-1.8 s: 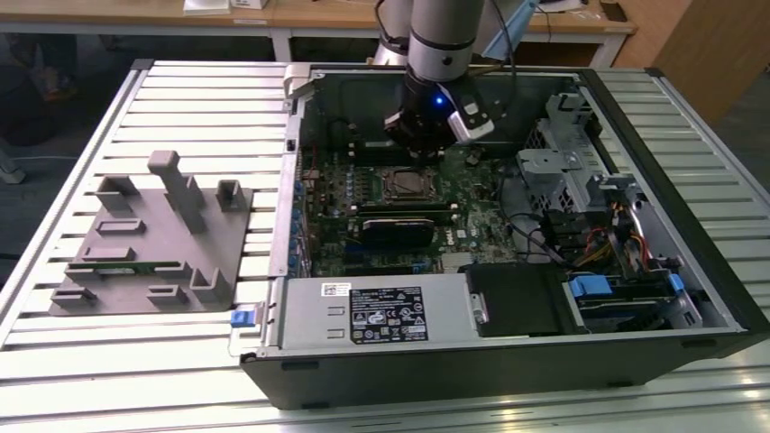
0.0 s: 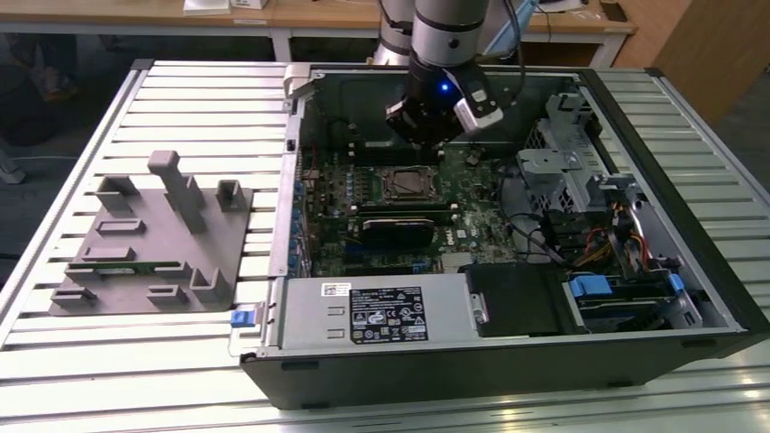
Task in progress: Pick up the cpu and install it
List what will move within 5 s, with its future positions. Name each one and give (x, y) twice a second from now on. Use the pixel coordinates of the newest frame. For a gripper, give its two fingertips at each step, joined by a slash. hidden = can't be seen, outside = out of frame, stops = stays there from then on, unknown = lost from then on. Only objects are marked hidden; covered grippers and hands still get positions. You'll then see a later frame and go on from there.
black robot gripper: (422, 160)/(428, 160) (423, 161)/(429, 161) (423, 161)/(429, 161) (425, 163)/(431, 163) (426, 166)/(432, 166) (426, 173)/(432, 173) (423, 178)/(429, 178) (419, 182)/(425, 182) (417, 186)/(424, 186) (412, 188)/(418, 188) (407, 190)/(413, 190)

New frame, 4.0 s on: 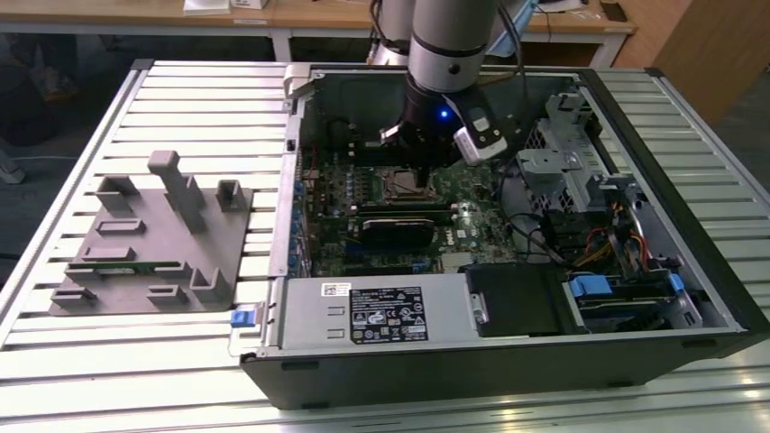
metal CPU socket lever: (424, 186) (421, 187) (418, 188) (415, 189) (414, 190) (412, 192) (411, 194) stops
black robot gripper: (417, 186)/(424, 186) (412, 188)/(418, 188) (407, 190)/(413, 190) (401, 191)/(407, 191) (400, 194)/(406, 194) (399, 196)/(405, 196) (396, 198)/(402, 198) (394, 200)/(400, 200) stops

